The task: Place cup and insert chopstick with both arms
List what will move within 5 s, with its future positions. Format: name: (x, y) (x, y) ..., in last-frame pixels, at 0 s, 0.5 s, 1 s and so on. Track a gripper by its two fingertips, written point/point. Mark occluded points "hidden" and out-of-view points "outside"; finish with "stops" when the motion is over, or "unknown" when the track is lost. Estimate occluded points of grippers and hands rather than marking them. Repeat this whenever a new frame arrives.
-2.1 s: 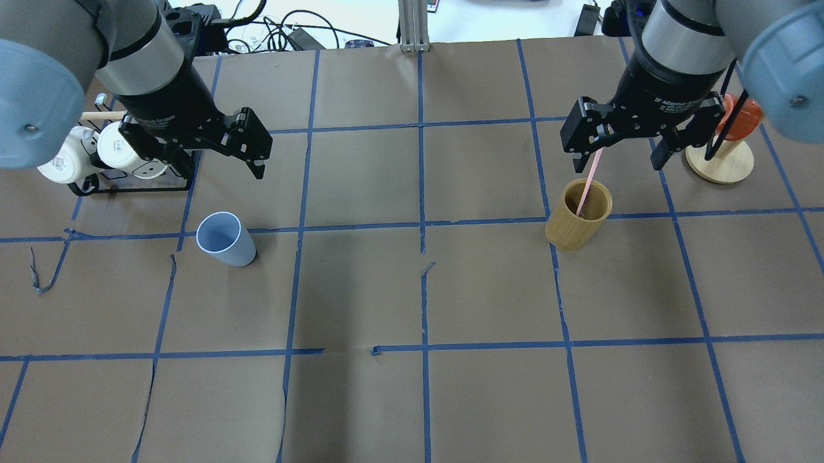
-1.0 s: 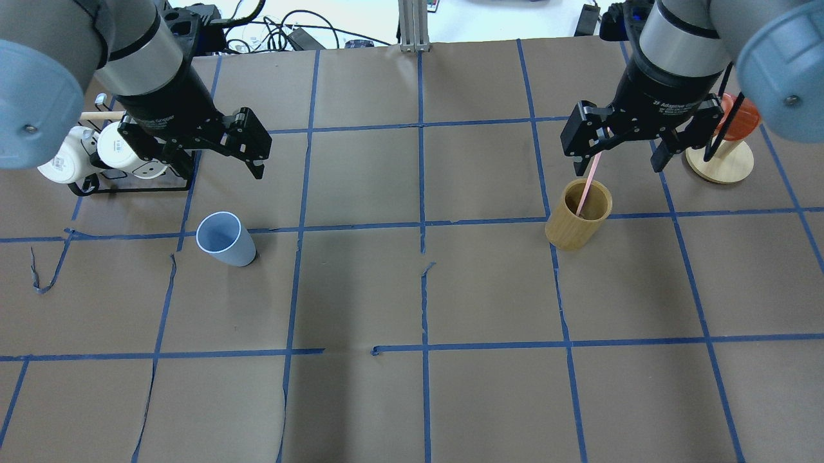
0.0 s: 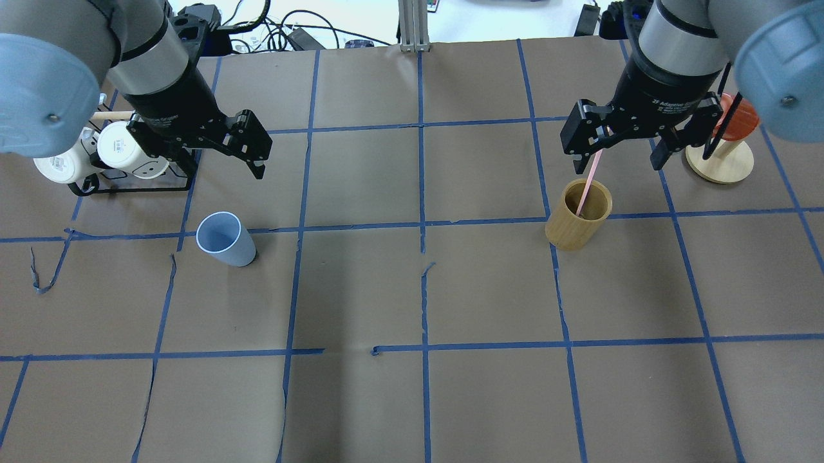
light blue cup: (227, 239) (227, 239) (227, 239) (224, 228) (248, 209) (311, 181) (374, 147) (400, 136) (414, 140) stops
robot's left gripper: (197, 173)/(259, 173) (206, 175)/(260, 177) (216, 230)/(261, 229) (239, 241)/(247, 241) (253, 197)/(255, 197) (328, 174)/(330, 173) (390, 139)/(392, 138) (415, 122)/(416, 120) (424, 132)/(427, 129) (408, 123)/(437, 101) (375, 89)/(421, 65)
robot's right gripper: (581, 167)/(651, 164) (580, 163)/(650, 160) (573, 147)/(638, 144) (566, 153)/(625, 150) (572, 145)/(626, 144) (579, 146)/(619, 146) (588, 148)/(609, 148) (589, 147)/(608, 147) (591, 148)/(609, 148) (597, 147)/(613, 147) (598, 146)/(613, 147)

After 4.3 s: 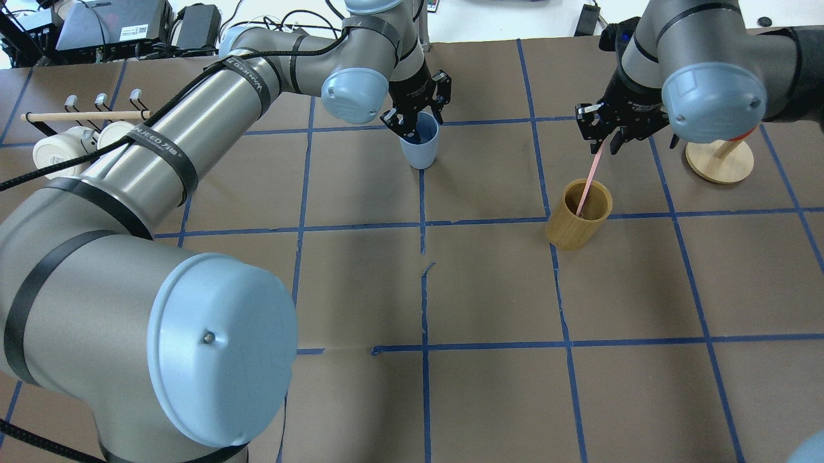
pink chopstick: (588, 181) (589, 184) (589, 186) (589, 187) (589, 185) (588, 181) (595, 158) (546, 135) (490, 112) (440, 92) (422, 91)
robot's left gripper: (417, 134)/(435, 121) (388, 97)/(428, 69) (345, 107)/(399, 91) (270, 167)/(331, 166) (207, 158)/(271, 159) (206, 157)/(268, 161) (212, 167)/(274, 167) (210, 169)/(273, 168) (207, 168)/(271, 167) (206, 166)/(269, 165) (208, 173)/(272, 172)
robot's right gripper: (595, 147)/(613, 148) (598, 147)/(612, 147) (599, 145)/(612, 146) (602, 143)/(610, 144) (601, 139)/(607, 139) (603, 128)/(609, 128) (611, 104)/(617, 104) (566, 65)/(572, 65) (470, 48)/(476, 48) (429, 32)/(435, 31) (424, 40)/(430, 39)

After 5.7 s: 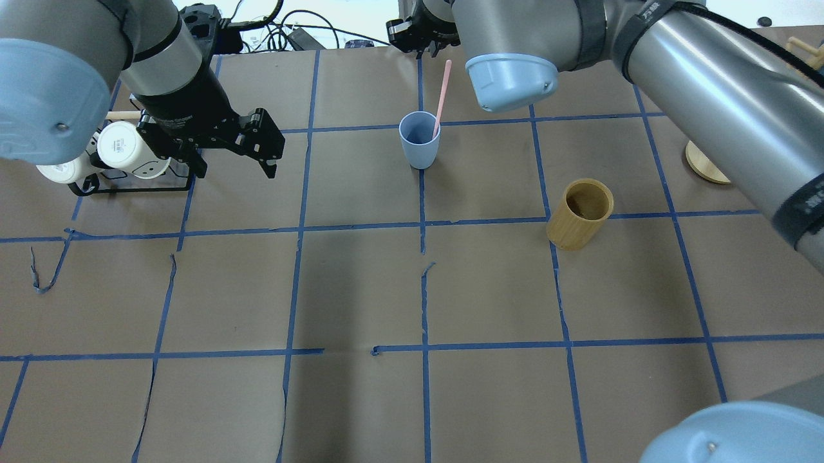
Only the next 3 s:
robot's right gripper: (421, 51)/(432, 50) (411, 52)/(464, 46) (484, 104)/(548, 101) (520, 150)/(586, 148) (551, 164)/(618, 162) (566, 163)/(636, 164) (563, 164)/(634, 166)

